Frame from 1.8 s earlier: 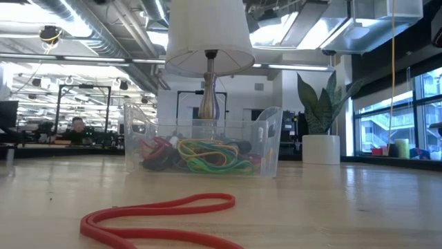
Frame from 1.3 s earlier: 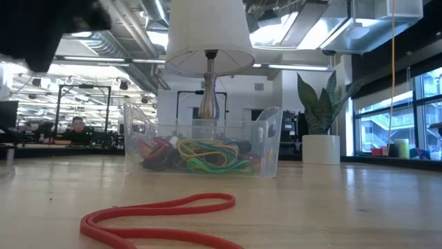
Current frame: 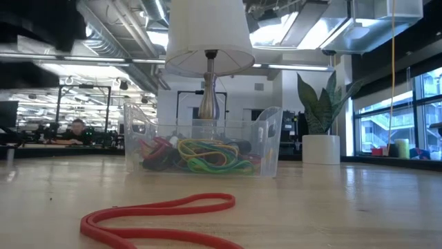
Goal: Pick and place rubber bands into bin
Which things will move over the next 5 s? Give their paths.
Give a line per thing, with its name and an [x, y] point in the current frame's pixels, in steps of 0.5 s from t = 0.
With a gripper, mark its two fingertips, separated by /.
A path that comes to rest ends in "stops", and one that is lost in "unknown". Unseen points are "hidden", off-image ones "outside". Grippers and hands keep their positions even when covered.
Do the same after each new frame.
blue rubber band: hidden [141, 23] [182, 111] [186, 131] [189, 142] stops
robot's left gripper: outside [138, 34]/[138, 34] [184, 99]/[184, 99] [185, 107]/[183, 106] [169, 71]/[168, 70] [130, 59]/[130, 59] [119, 25]/[119, 25] [119, 22]/[119, 22] [121, 23]/[121, 22] [127, 25]/[127, 25] [127, 26]/[127, 26]

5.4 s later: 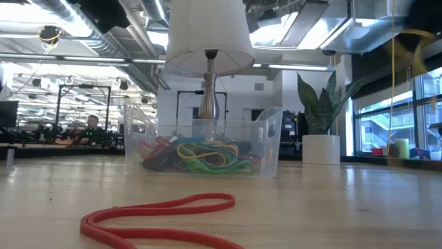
yellow rubber band: [412, 76] [266, 43] [235, 88] [224, 135] [223, 146] stops
robot's left gripper: [127, 26]/[127, 26] [126, 26]/[126, 26] [122, 24]/[122, 24] [122, 24]/[122, 24] [123, 24]/[122, 24] [130, 23]/[120, 10] [197, 38]/[194, 23] [145, 141]/[144, 133] [119, 245]/outside [107, 203]/[107, 203] [129, 165]/[129, 165]
robot's right gripper: [422, 37]/[422, 37] [253, 5]/[253, 5] [245, 56]/[245, 56] [232, 88]/[236, 90] [261, 62]/[270, 68] [359, 90]/[359, 91] [421, 110]/[421, 110] outside outside outside outside

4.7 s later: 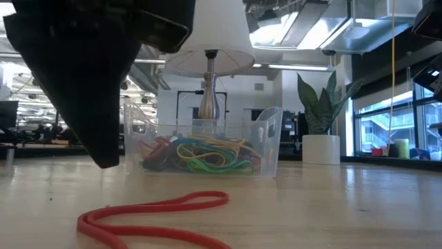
red rubber band: [152, 219] [152, 219] [152, 219] [151, 217] [150, 215] [167, 166] [197, 86] [203, 73] [194, 105] [185, 137] [184, 144]
robot's left gripper: [107, 173]/[107, 173] [128, 163]/[128, 163] [124, 166]/[120, 165] [173, 201]/[147, 219] outside [180, 117]/[180, 117] outside [191, 58]/[191, 58] [183, 98]/[184, 97] [180, 57]/[180, 57] [155, 52]/[155, 52]
robot's right gripper: outside outside [441, 96]/[439, 98] [432, 95]/[430, 96] [432, 94]/[430, 96] [432, 96]/[430, 97] [433, 96]/[430, 98] [431, 96]/[429, 97] [431, 95]/[429, 97] [408, 88]/[406, 89] [374, 87]/[374, 88]

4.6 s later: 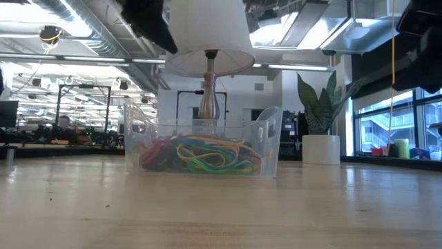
robot's left gripper: [177, 53]/[177, 53] [146, 53]/[146, 53] [116, 61]/[116, 60] [118, 69]/[118, 69] stops
robot's right gripper: [399, 87]/[398, 88] [368, 85]/[368, 87] [346, 80]/[347, 81] [341, 81]/[341, 83] [341, 82]/[341, 83] [348, 99]/[348, 99] [344, 91]/[344, 91] [338, 72]/[338, 72] [350, 42]/[350, 42] [356, 50]/[355, 51] [356, 55]/[354, 56]

